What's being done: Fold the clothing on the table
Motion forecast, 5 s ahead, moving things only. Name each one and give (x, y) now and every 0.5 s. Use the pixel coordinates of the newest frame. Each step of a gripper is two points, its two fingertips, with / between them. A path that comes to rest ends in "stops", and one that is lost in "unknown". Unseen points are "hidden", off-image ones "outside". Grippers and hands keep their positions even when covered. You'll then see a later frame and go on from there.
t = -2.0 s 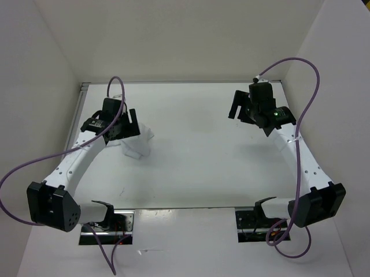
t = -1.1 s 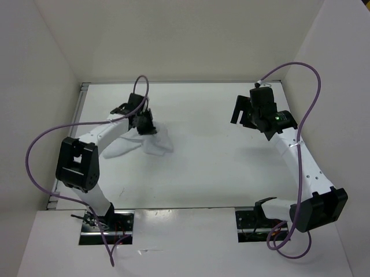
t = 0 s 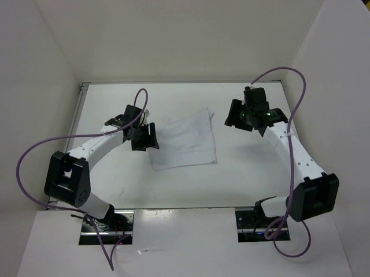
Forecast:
white cloth: (186, 141) (186, 141) (186, 141) (186, 141) (186, 137) (191, 103) (199, 111) (186, 149) (189, 152) (192, 155) (194, 156)
robot's left gripper: (146, 150)/(158, 147) (148, 150)/(160, 148) (146, 160)/(158, 158) (150, 166)/(156, 165) (161, 163)/(161, 163) (166, 80)/(166, 80) (165, 113)/(165, 113) (162, 106)/(162, 106) (168, 122)/(169, 121) (163, 133)/(164, 132) (160, 138)/(168, 135)
robot's right gripper: (226, 123)/(237, 126) (214, 151)/(222, 154) (215, 159)/(215, 159) (215, 160)/(215, 160) (215, 159)/(215, 159) (223, 80)/(223, 80) (236, 105)/(236, 105) (226, 113)/(226, 113) (217, 123)/(217, 123) (222, 144)/(222, 144) (221, 155)/(221, 155)

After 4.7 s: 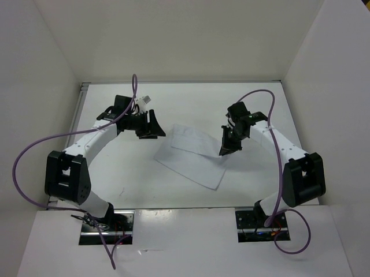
white cloth: (194, 156) (194, 156) (194, 156) (194, 156) (195, 157) (194, 146) (191, 128) (185, 136) (181, 136) stops
robot's left gripper: (158, 137)/(165, 135) (166, 133)/(172, 130) (169, 136)/(174, 134) (174, 142)/(178, 141) (177, 144)/(177, 144) (179, 102)/(179, 102) (167, 123)/(167, 123) (162, 122)/(162, 122) (158, 123)/(158, 123) (146, 114)/(150, 113) (168, 109)/(168, 109)
robot's right gripper: (221, 154)/(221, 154) (220, 155)/(220, 155) (220, 155)/(220, 155) (219, 156)/(219, 156) (219, 157)/(219, 157) (224, 126)/(224, 126) (225, 129)/(225, 129) (209, 155)/(209, 155) (203, 161)/(203, 161) (201, 159)/(206, 159) (207, 153)/(207, 153)

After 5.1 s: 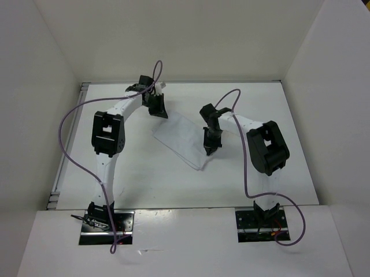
robot's left gripper: (168, 117)/(168, 117) (163, 128)/(163, 128) (157, 129)/(157, 129) (160, 113)/(160, 113) (160, 114)/(160, 114) (174, 124)/(174, 124) (186, 143)/(186, 143) (189, 146)/(189, 146) (203, 146)/(203, 146) (177, 119)/(182, 119) (158, 137)/(158, 137)
robot's right gripper: (208, 154)/(208, 154) (212, 144)/(212, 144) (218, 129)/(225, 130) (213, 139)/(219, 141) (213, 145)/(217, 147) (213, 146)/(213, 146) (217, 141)/(217, 141) (216, 133)/(216, 133) (204, 124)/(204, 124) stops

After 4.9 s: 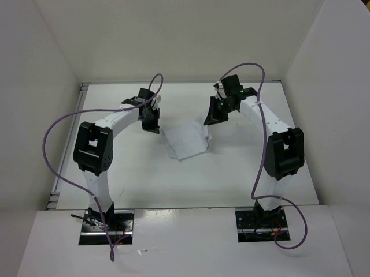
robot's left gripper: (159, 132)/(159, 132) (162, 139)/(162, 139) (166, 140)/(166, 140) (166, 140)/(166, 140) (165, 139)/(165, 139) (172, 109)/(172, 109) (172, 124)/(179, 123) (165, 124)/(174, 123) (170, 128)/(176, 128) (174, 132)/(174, 132) (168, 134)/(168, 134)
robot's right gripper: (205, 124)/(206, 124) (199, 128)/(199, 128) (182, 136)/(182, 136) (174, 142)/(174, 142) (166, 143)/(171, 143) (189, 110)/(189, 110) (193, 120)/(195, 121) (193, 123)/(195, 123) (193, 124)/(196, 124) (194, 130)/(197, 131) (190, 138)/(193, 138)

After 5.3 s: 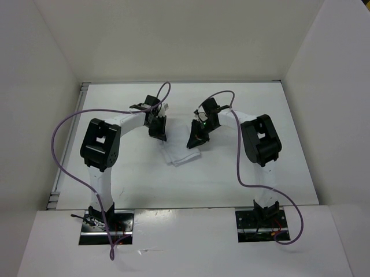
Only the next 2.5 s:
robot's left gripper: (165, 140)/(165, 140) (160, 139)/(168, 139) (162, 130)/(163, 130) (164, 136)/(164, 136) (158, 131)/(163, 129) (148, 139)/(158, 138)
robot's right gripper: (187, 147)/(189, 147) (187, 150)/(188, 151) (183, 135)/(184, 135) (179, 140)/(180, 140) (188, 134)/(191, 134) (213, 135)/(219, 137)

